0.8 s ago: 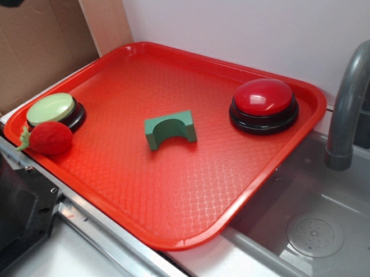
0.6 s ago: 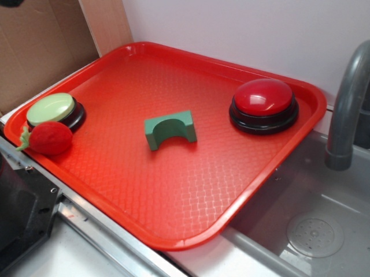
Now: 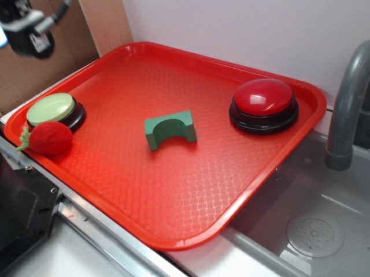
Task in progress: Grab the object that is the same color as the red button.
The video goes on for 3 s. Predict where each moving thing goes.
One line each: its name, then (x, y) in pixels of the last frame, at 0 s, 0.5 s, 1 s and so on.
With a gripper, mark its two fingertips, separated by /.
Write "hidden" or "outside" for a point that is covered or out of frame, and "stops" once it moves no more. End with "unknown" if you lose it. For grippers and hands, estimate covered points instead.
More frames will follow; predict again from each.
red plush strawberry: (48, 138) (48, 138) (48, 138) (48, 139) (49, 140) (49, 135) (49, 109)
robot's right gripper: (2, 42)/(38, 49) (7, 104)/(57, 110) (16, 128)/(64, 127) (28, 138)/(72, 132) (30, 141)/(62, 134) (36, 140)/(64, 135) (38, 102)/(64, 102)

